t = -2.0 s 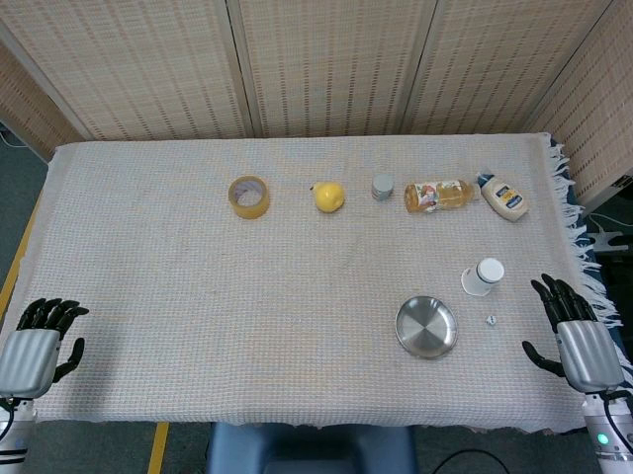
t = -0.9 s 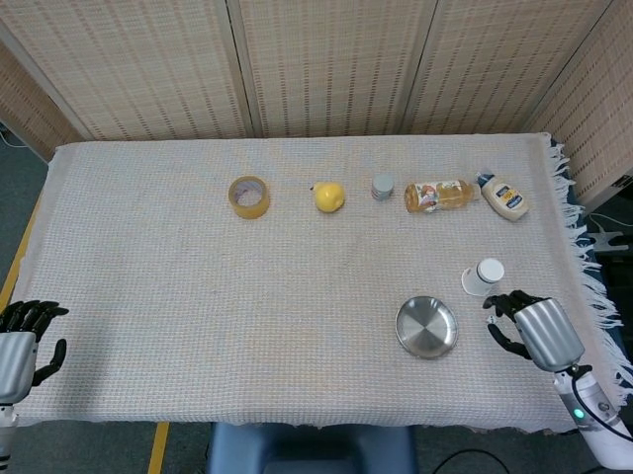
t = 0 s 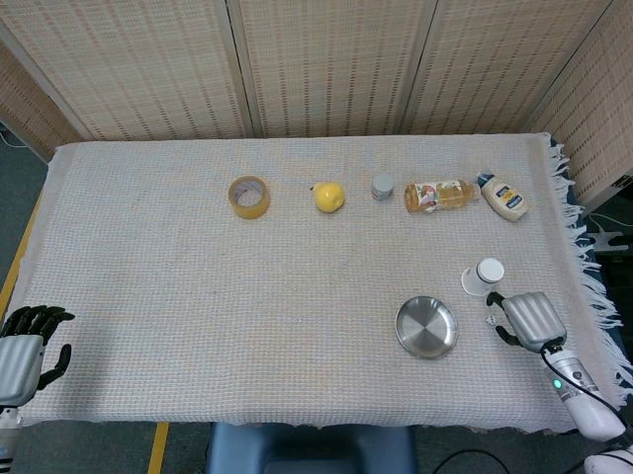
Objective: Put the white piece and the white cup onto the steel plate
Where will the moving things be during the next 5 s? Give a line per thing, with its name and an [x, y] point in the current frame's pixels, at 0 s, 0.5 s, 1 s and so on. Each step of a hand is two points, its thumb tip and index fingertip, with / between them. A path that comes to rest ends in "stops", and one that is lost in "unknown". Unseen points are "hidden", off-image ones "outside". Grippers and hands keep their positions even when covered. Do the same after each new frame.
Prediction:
small white die: [491, 320] [491, 320] [491, 320] [490, 319] [492, 321] [490, 319] [453, 320] [435, 324] stops
right robot hand: [497, 328]/[489, 303] [497, 329]/[490, 308] [497, 329]/[492, 310] [491, 328]/[487, 312] [492, 328]/[489, 316] [490, 325]/[488, 315] [453, 326]/[451, 313] [443, 324]/[436, 301] [461, 294]/[450, 262] [475, 295]/[463, 250] [482, 294]/[473, 260]

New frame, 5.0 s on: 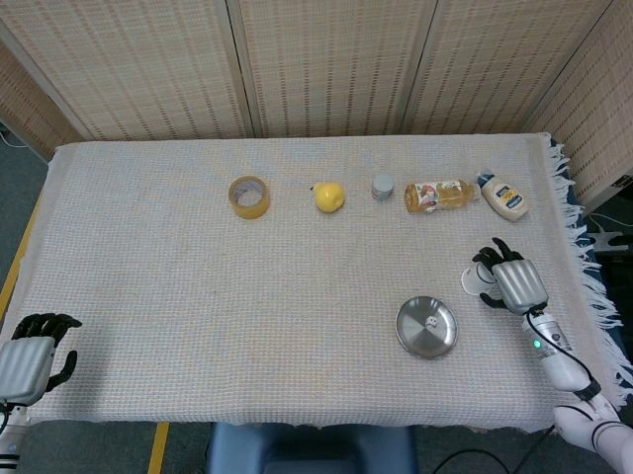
white paper cup: [482, 276] [487, 279] [487, 277] [452, 286] [439, 311] [431, 317] [427, 316] [418, 331] [419, 328] [412, 340] [421, 328]
round steel plate: [426, 327] [426, 327] [426, 327] [426, 327] [427, 327] [426, 326] [425, 327] [419, 342] [420, 342] [415, 350] [422, 340]
right robot hand: [482, 294]/[473, 260] [486, 294]/[482, 266] [485, 288]/[484, 264] [453, 298]/[449, 273] [440, 323]/[433, 297] [428, 329]/[421, 304] [422, 327]/[415, 303] [412, 345]/[404, 323] [413, 342]/[407, 319] [407, 352]/[399, 330] [417, 338]/[410, 316]

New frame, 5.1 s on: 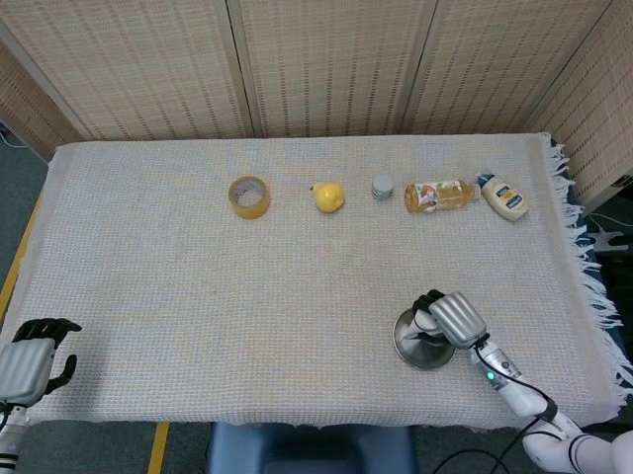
white paper cup: [423, 325] [419, 327] [420, 331] [419, 330] [418, 333] [419, 331] [426, 328] [460, 310] [474, 308] stops
right robot hand: [419, 335]/[413, 312] [411, 341]/[405, 319] [416, 343]/[409, 322] [413, 341]/[408, 321] [413, 345]/[408, 324] [414, 342]/[408, 322] [421, 339]/[416, 319] [454, 321]/[451, 298] [468, 320]/[463, 289] [471, 328]/[460, 273] [478, 340]/[463, 280]

